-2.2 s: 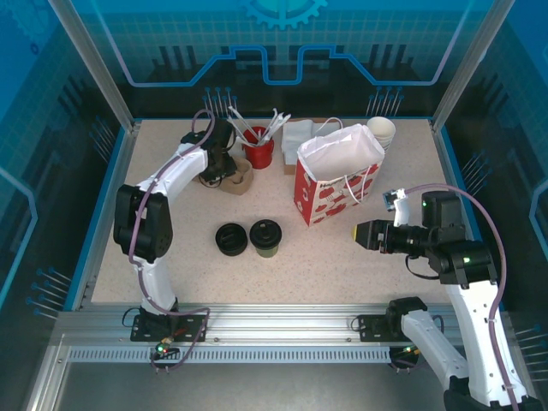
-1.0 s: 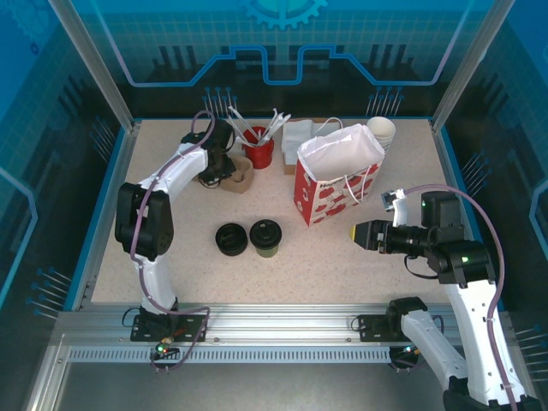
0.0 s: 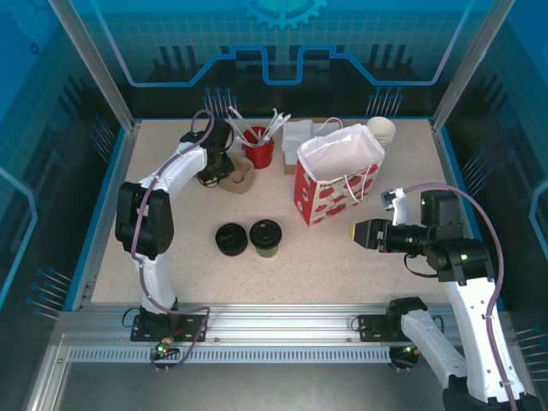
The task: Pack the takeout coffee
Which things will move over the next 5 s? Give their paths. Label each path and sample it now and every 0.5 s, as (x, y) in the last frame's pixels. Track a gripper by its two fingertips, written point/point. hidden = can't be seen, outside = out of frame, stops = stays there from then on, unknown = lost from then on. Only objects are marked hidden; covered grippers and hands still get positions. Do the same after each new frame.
brown pulp cup carrier: (222, 166) (219, 161) (213, 153) (208, 139) (251, 156) (271, 162) (277, 162) (277, 161) (277, 161) (282, 162) (289, 163)
robot's left gripper: (218, 178)/(220, 177) (217, 173)/(217, 173) (211, 165)/(212, 165) (197, 154)/(198, 154) (240, 179)/(240, 179) (253, 181)/(254, 182) (259, 181)/(260, 181) (260, 180)/(260, 180) (260, 180)/(261, 180) (261, 180)/(261, 180) (256, 177)/(265, 182)
robot's right gripper: (350, 230)/(359, 231) (350, 230)/(359, 231) (350, 225)/(359, 226) (348, 195)/(354, 194) (311, 175)/(316, 172) (306, 181)/(312, 177) (305, 181)/(310, 177) (306, 182)/(312, 177) (309, 183)/(315, 177) (306, 183)/(310, 180) (310, 181)/(310, 181)

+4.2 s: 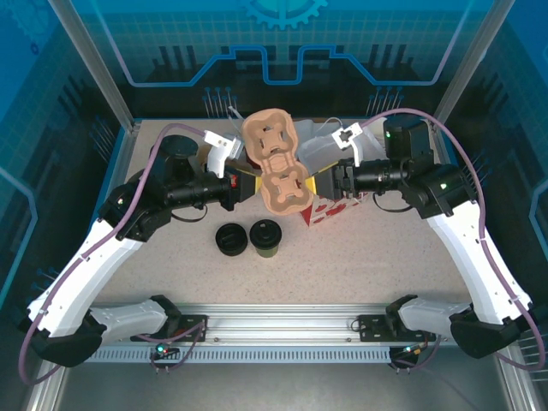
brown pulp cup carrier: (277, 161) (285, 162) (292, 163) (292, 177) (290, 189) (289, 193) (289, 195) (289, 195) (289, 196) (287, 194) (277, 198)
robot's left gripper: (260, 180)/(261, 181) (261, 180)/(261, 180) (252, 169)/(264, 179) (275, 161)/(284, 179) (284, 174)/(291, 198) (285, 178)/(292, 203) (286, 184)/(293, 207) (288, 184)/(295, 207) (290, 188)/(295, 204) (288, 187)/(294, 202) (277, 192)/(284, 206)
robot's right gripper: (307, 183)/(314, 178) (307, 182)/(307, 181) (317, 179)/(317, 179) (316, 196)/(316, 196) (312, 206)/(312, 206) (312, 209)/(312, 209) (312, 211)/(312, 211) (311, 211)/(311, 211) (310, 210)/(312, 210) (339, 191)/(353, 193) (348, 171)/(365, 182)

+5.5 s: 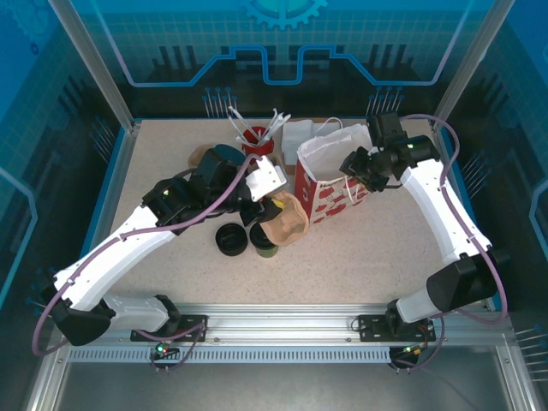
brown pulp cup carrier: (273, 199) (275, 199) (296, 204) (304, 210) (312, 215) (314, 218) (314, 219) (313, 218) (313, 218) (317, 219) (320, 221)
red and white paper bag: (336, 174) (326, 181) (325, 200) (322, 210) (318, 220) (317, 224) (316, 226) (315, 226) (316, 223) (321, 222) (322, 224)
robot's left gripper: (276, 191)/(282, 205) (280, 190)/(286, 204) (300, 194)/(304, 209) (311, 203)/(314, 217) (315, 210)/(318, 223) (314, 211)/(317, 224) (315, 214)/(318, 227) (313, 213)/(317, 225) (313, 215)/(316, 227) (318, 217)/(321, 229) (321, 219)/(324, 231)
robot's right gripper: (346, 172)/(358, 182) (353, 177)/(353, 177) (351, 192)/(351, 192) (341, 209)/(341, 209) (341, 213)/(341, 213) (341, 214)/(341, 214) (341, 216)/(341, 216) (340, 216)/(340, 216) (341, 215)/(341, 215) (349, 214)/(349, 214) (354, 214)/(354, 214)

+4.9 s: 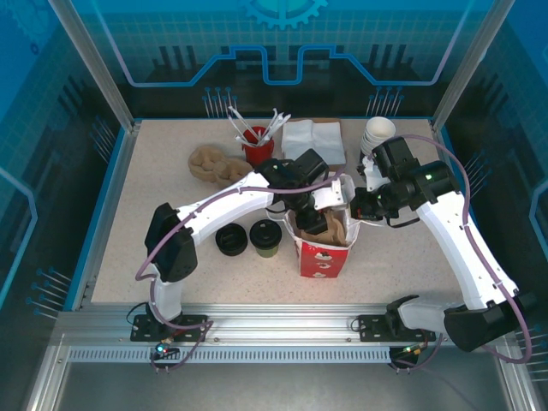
red and white paper bag: (322, 223) (322, 225) (322, 226) (323, 225) (325, 220) (325, 218) (321, 220) (318, 215) (318, 204) stops
robot's left gripper: (321, 219)/(324, 230) (322, 222)/(324, 234) (322, 222)/(324, 236) (321, 217)/(324, 239) (322, 202)/(327, 227) (297, 177)/(309, 208) (268, 179)/(286, 208) (265, 179)/(284, 206) (263, 179)/(283, 205) (263, 179)/(283, 205) (253, 178)/(276, 202)
robot's right gripper: (353, 214)/(353, 214) (354, 214)/(354, 214) (354, 215)/(354, 215) (355, 215)/(355, 215) (355, 213)/(355, 213) (353, 212)/(353, 212) (348, 215)/(348, 215) (344, 208)/(344, 208) (343, 196)/(343, 196) (343, 191)/(348, 194) (362, 171)/(372, 177)

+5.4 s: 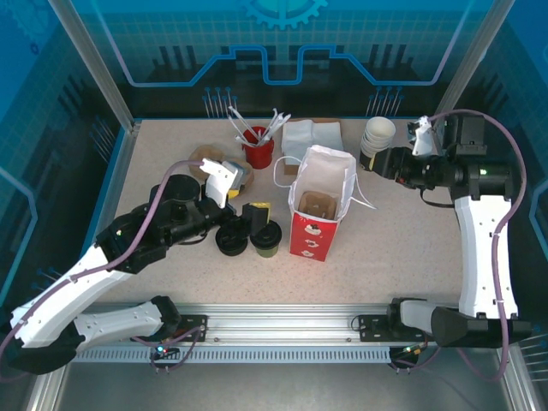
robot's left gripper: (245, 188)/(270, 206) (245, 212)/(269, 221) (245, 231)/(276, 236) (244, 235)/(277, 240) (250, 233)/(281, 238) (250, 232)/(278, 235) (251, 232)/(277, 235) (251, 232)/(277, 235) (253, 231)/(279, 234) (257, 230)/(280, 233) (257, 229)/(280, 233)
robot's right gripper: (371, 165)/(382, 170) (366, 180)/(376, 184) (366, 180)/(376, 184) (365, 187)/(375, 192) stops

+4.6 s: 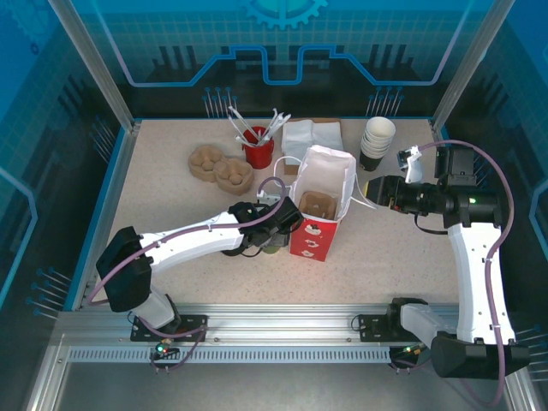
green coffee cup with black lid: (269, 235) (263, 231) (257, 227) (251, 223) (254, 224) (257, 228) (263, 234) stops
robot's left gripper: (257, 230)/(280, 233) (256, 229)/(279, 233) (246, 221)/(269, 228) (231, 215)/(252, 228) (236, 213)/(255, 231) (235, 218)/(255, 234) (250, 223)/(268, 236) stops
robot's right gripper: (364, 190)/(374, 194) (364, 189)/(374, 193) (365, 156)/(375, 160) (352, 141)/(362, 142) (336, 147)/(346, 145) stops

